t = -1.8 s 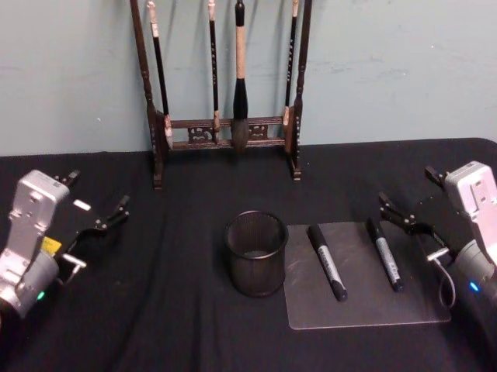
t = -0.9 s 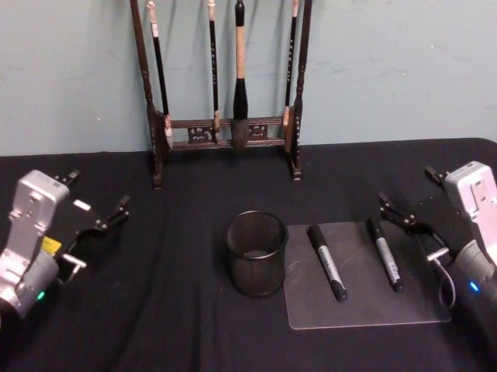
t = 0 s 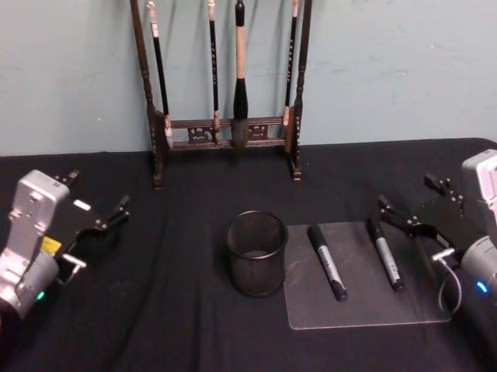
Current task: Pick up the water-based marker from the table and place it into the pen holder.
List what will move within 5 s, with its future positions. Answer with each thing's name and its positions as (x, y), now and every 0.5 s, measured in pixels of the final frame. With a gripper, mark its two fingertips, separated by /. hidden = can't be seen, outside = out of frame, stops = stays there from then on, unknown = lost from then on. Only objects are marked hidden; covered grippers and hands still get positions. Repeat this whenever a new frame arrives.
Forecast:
black marker with white label: (385, 255) (385, 255) (385, 255) (385, 255) (385, 255) (385, 255) (385, 255) (385, 253) (385, 249) (384, 243) (382, 233)
robot's right gripper: (384, 200)/(429, 178) (374, 224)/(415, 205) (368, 238)/(407, 220) (364, 245)/(403, 227) (363, 248)/(401, 231) (361, 252)/(399, 236) (362, 252)/(397, 236) (369, 248)/(389, 239) (376, 246)/(384, 242) (376, 243)/(384, 239) (375, 228)/(383, 225)

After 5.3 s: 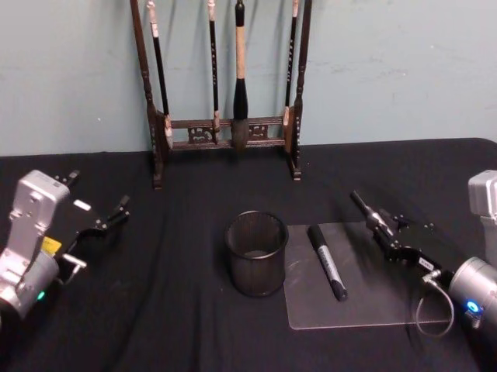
black marker with white label: (380, 224) (379, 214) (374, 208) (358, 201) (334, 193) (307, 188) (275, 187) (250, 191) (238, 193) (241, 211) (247, 235)
robot's right gripper: (372, 220)/(380, 216) (373, 210)/(380, 206) (366, 206)/(374, 201) (351, 198)/(359, 193) (324, 190)/(332, 184) (299, 183)/(306, 177) (263, 183)/(270, 176) (240, 190)/(247, 182) (224, 190)/(231, 183) (223, 192)/(234, 180) (215, 200)/(241, 172)

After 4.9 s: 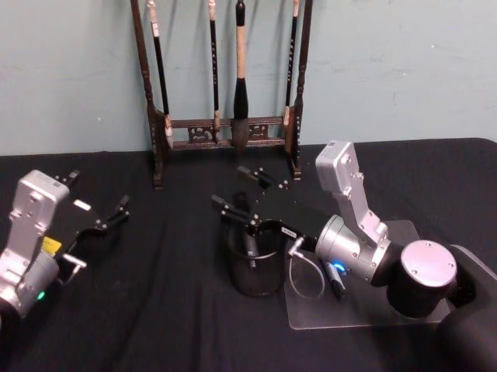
robot's right gripper: (217, 198)/(239, 173) (213, 203)/(245, 169) (217, 203)/(248, 169) (241, 198)/(276, 168) (273, 194)/(312, 167) (296, 197)/(337, 173) (308, 204)/(349, 185) (308, 223)/(348, 206) (303, 238)/(341, 221) (300, 245)/(337, 227) (299, 247)/(335, 230)

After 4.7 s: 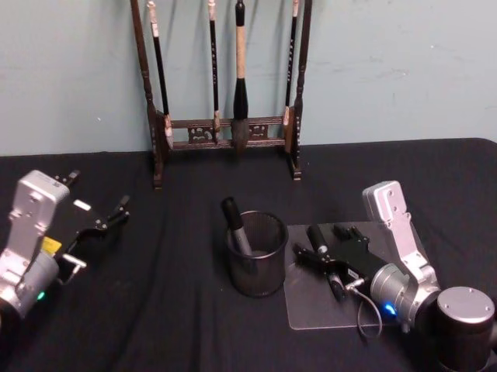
black marker with white label: (328, 263) (327, 263) (327, 263) (327, 263) (329, 260) (330, 256) (329, 251) (328, 240) (322, 218) (314, 193) (297, 176)
robot's right gripper: (299, 246)/(336, 229) (298, 247)/(334, 230) (297, 248)/(334, 230) (303, 244)/(328, 232) (311, 241)/(322, 236) (310, 239)/(319, 235) (310, 234)/(319, 229) (310, 225)/(319, 221) (302, 203)/(312, 198) (294, 178)/(304, 173) (277, 159)/(286, 153)

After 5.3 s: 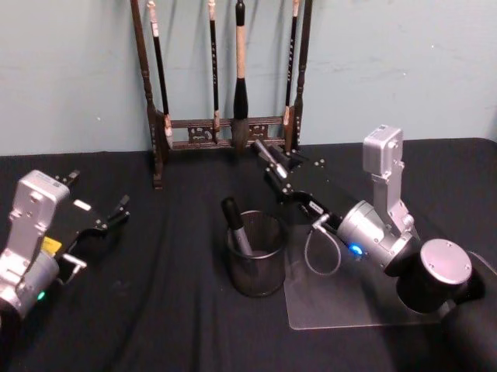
black marker with white label: (282, 171) (262, 174) (250, 180) (244, 187) (247, 220) (247, 237) stops
robot's right gripper: (260, 157)/(269, 151) (241, 159)/(250, 152) (227, 167)/(236, 160) (222, 177)/(230, 169) (222, 178)/(231, 168) (214, 184)/(237, 160) (213, 189)/(244, 156) (230, 187)/(262, 157) (261, 180)/(297, 154) (292, 180)/(330, 159) (304, 193)/(341, 174)

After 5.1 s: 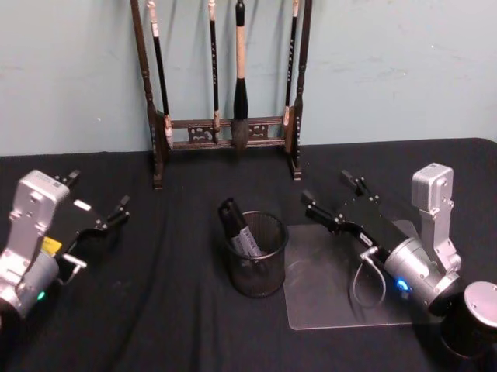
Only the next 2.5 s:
robot's right gripper: (305, 195)/(342, 176) (307, 205)/(343, 187) stops

